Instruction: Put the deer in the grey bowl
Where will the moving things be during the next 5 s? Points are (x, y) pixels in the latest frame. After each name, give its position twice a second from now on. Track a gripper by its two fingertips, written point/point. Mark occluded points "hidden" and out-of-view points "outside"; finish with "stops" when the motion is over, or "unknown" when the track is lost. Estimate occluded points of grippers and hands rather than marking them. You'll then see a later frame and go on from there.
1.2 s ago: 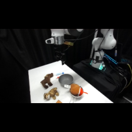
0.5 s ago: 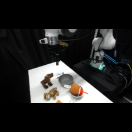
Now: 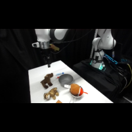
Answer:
brown plush deer: (47, 81) (47, 81) (47, 81) (47, 81) (47, 80) (46, 79) (46, 74) (48, 72) (55, 75) (61, 78) (65, 79)
robot gripper: (49, 67)/(46, 63) (48, 72)/(45, 68) (47, 77)/(45, 72) (47, 81)/(44, 77) (47, 82)/(45, 78) (46, 77)/(44, 77) (46, 72)/(44, 71) (49, 69)/(47, 69) (56, 72)/(54, 72) (63, 75)/(61, 75) (67, 77)/(64, 76)

